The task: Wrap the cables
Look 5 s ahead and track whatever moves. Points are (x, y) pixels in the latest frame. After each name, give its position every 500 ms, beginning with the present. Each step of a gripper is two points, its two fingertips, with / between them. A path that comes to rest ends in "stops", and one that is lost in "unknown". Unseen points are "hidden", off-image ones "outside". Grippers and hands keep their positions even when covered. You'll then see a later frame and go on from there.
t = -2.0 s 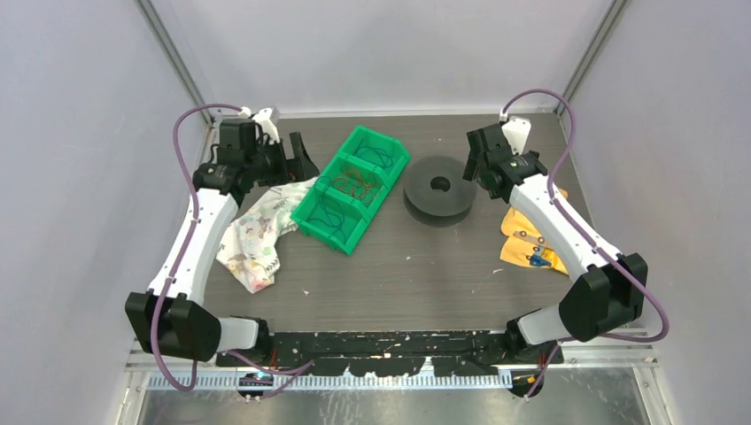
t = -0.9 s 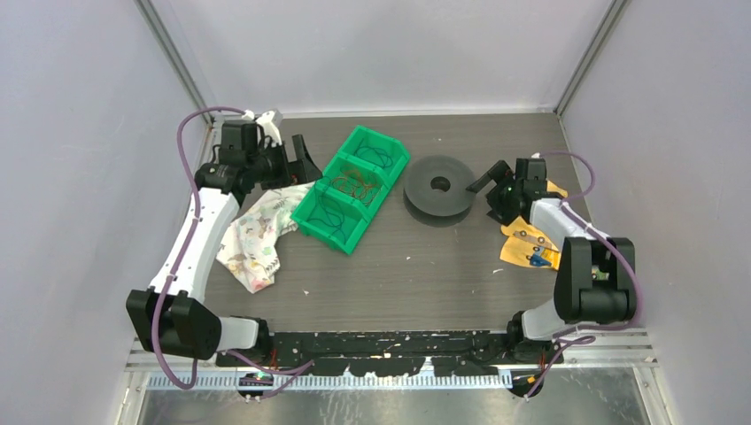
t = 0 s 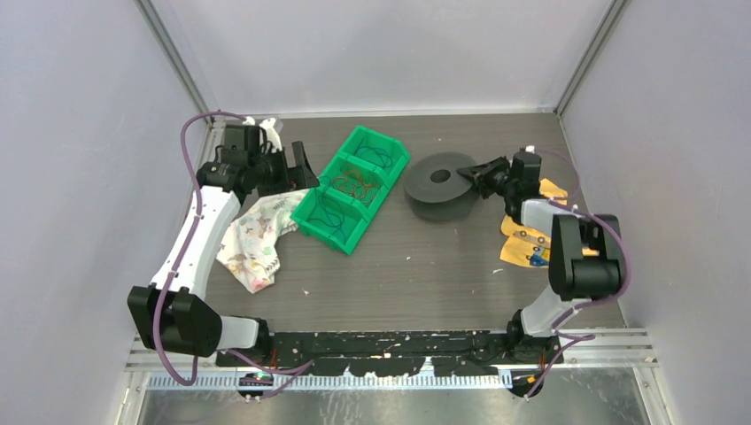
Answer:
dark grey spool: (442, 187) (463, 177) (471, 193) (470, 193) (472, 195) stops
robot's left gripper: (288, 189)/(318, 182) (290, 186)/(319, 178) (292, 184)/(320, 176) (292, 185)/(320, 176) (295, 186)/(325, 179) (310, 186)/(342, 185) (346, 148)/(378, 152) (354, 141)/(377, 145) (360, 141)/(379, 144) (370, 147)/(371, 147) (368, 114)/(369, 114)
robot's right gripper: (460, 172)/(461, 173) (463, 158)/(463, 158) (462, 177)/(463, 177) (463, 175)/(463, 175) (455, 172)/(476, 176) (475, 157)/(502, 164) (487, 175)/(518, 184) (505, 162)/(538, 173) (516, 168)/(550, 178) stops

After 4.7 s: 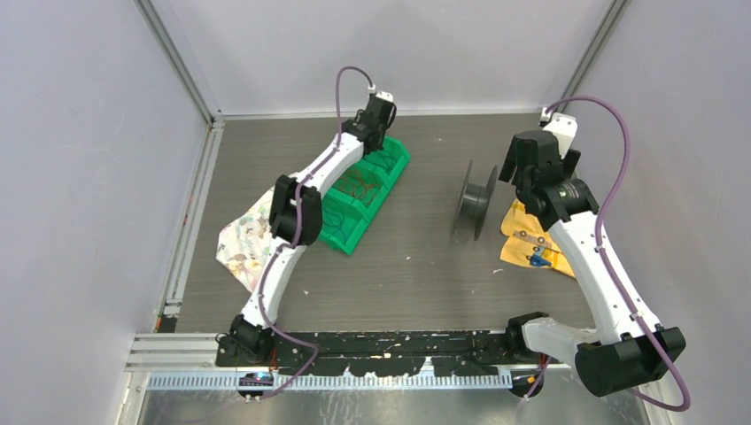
thin dark cable: (374, 154) (374, 154) (374, 154) (374, 154) (372, 146) (373, 129) (377, 123) (378, 125) (378, 128) (376, 131) (376, 137)
robot's left gripper: (370, 142)/(371, 142) (364, 101)/(371, 102) (356, 144)/(378, 152) (359, 153)/(370, 157) (361, 142)/(362, 143) (361, 99)/(362, 99) (366, 98)/(367, 98) (369, 103)/(370, 103) (368, 109)/(369, 109) (363, 110)/(364, 110) (370, 120)/(371, 120)
robot's right gripper: (517, 169)/(551, 179) (510, 166)/(544, 177) (511, 167)/(545, 178) (512, 168)/(545, 179) (513, 164)/(547, 175) (486, 124)/(518, 134) (405, 142)/(432, 150) (397, 124)/(421, 134) (401, 123)/(425, 134) (401, 127)/(424, 137) (419, 127)/(445, 136)

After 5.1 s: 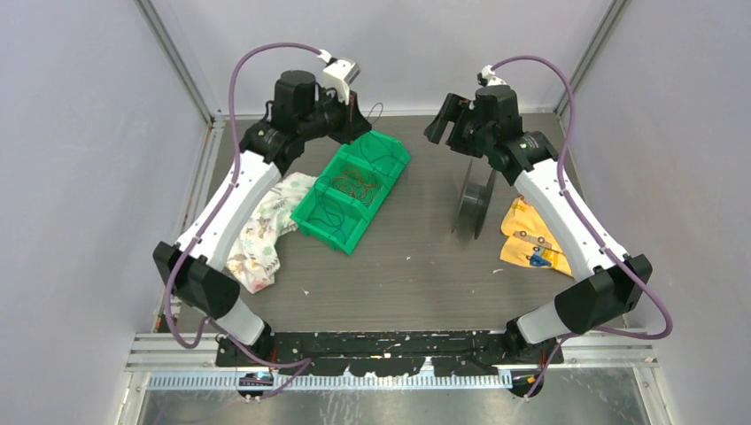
thin dark cable: (377, 140) (415, 143) (449, 165) (458, 177) (464, 185) (465, 187) (460, 182) (459, 177) (456, 177) (453, 179) (451, 180)
robot's left gripper: (372, 125)/(372, 126) (404, 128)/(404, 129) (438, 140)/(439, 141) (446, 152)/(446, 152) (450, 161)/(451, 161) (449, 158)/(449, 159) (449, 158)/(449, 159) (449, 155)/(450, 156) (447, 153)/(448, 154) stops
robot's right gripper: (428, 132)/(455, 141) (463, 135)/(493, 146) (481, 148)/(511, 160) (487, 157)/(517, 170) (480, 171)/(508, 184) (482, 174)/(507, 185) (478, 171)/(497, 179) (476, 131)/(495, 145) (469, 145)/(487, 157) (468, 172)/(484, 180) (476, 180)/(476, 180)

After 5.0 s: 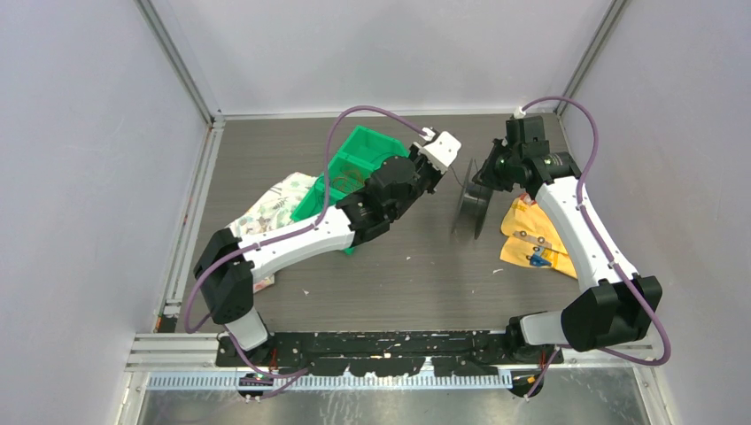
thin dark cable: (451, 180) (433, 180) stops
robot's left gripper: (442, 151)/(443, 152) (411, 128)/(440, 142) (421, 155)/(444, 153) (435, 181)/(453, 165) (431, 182)/(447, 163) (429, 174)/(434, 168) (423, 169)/(431, 158) (418, 178)/(432, 162) (418, 185)/(436, 168) (429, 189)/(450, 172) (436, 183)/(454, 164)

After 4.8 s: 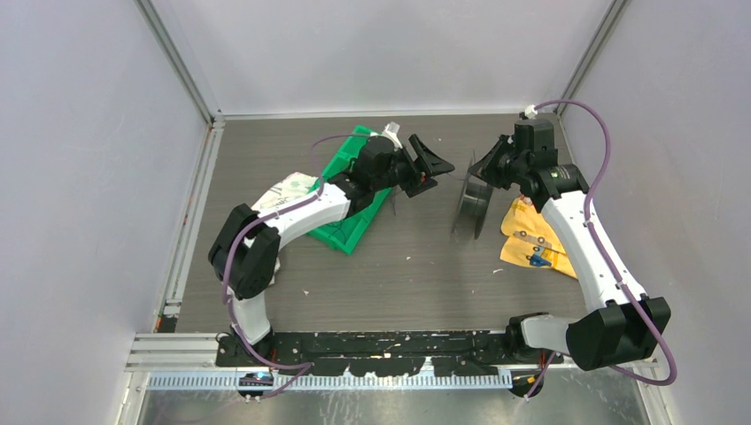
thin dark cable: (428, 183) (429, 180) (431, 177) (433, 172) (457, 172) (467, 176) (468, 183) (461, 178) stops
robot's left gripper: (437, 182)/(453, 167) (432, 183)/(450, 160) (436, 167)/(443, 156) (436, 162)/(437, 161) (477, 151)/(478, 151) (484, 159)/(485, 159) stops
robot's right gripper: (472, 171)/(472, 171) (472, 174)/(472, 174) (472, 174)/(472, 174) (464, 170)/(484, 183) (508, 157)/(531, 171) (508, 175)/(525, 184) (496, 186)/(511, 195) (488, 184)/(502, 192) stops

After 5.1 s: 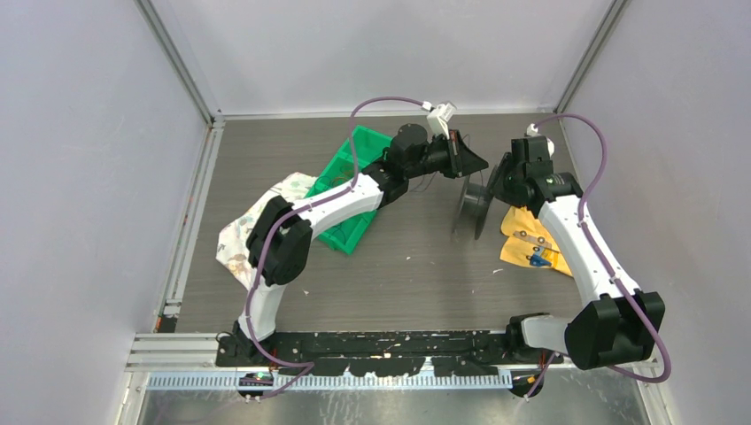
dark grey spool: (474, 200) (475, 201) (475, 203) (473, 196) (469, 175) (489, 123) (545, 96) (533, 108) (534, 107) (528, 108) (524, 108)
thin dark cable: (455, 176) (455, 177) (454, 178) (439, 175) (429, 167) (429, 158) (461, 184) stops
robot's left gripper: (487, 164)/(488, 164) (487, 166)/(487, 166) (487, 167)/(488, 167) (459, 152)/(476, 150) (396, 125)/(409, 120) (377, 162)/(395, 166) (394, 183)/(411, 202) (408, 196)/(421, 222) (412, 200)/(423, 229) (413, 192)/(427, 217) (424, 197)/(433, 211)
robot's right gripper: (490, 191)/(502, 196) (491, 194)/(498, 196) (496, 196)/(497, 196) (496, 196)/(496, 196) (489, 176)/(489, 176) (517, 129)/(517, 129) (582, 105)/(582, 105) (563, 117)/(564, 117) (565, 116)/(565, 116) (560, 116)/(560, 116) (556, 117)/(556, 117)

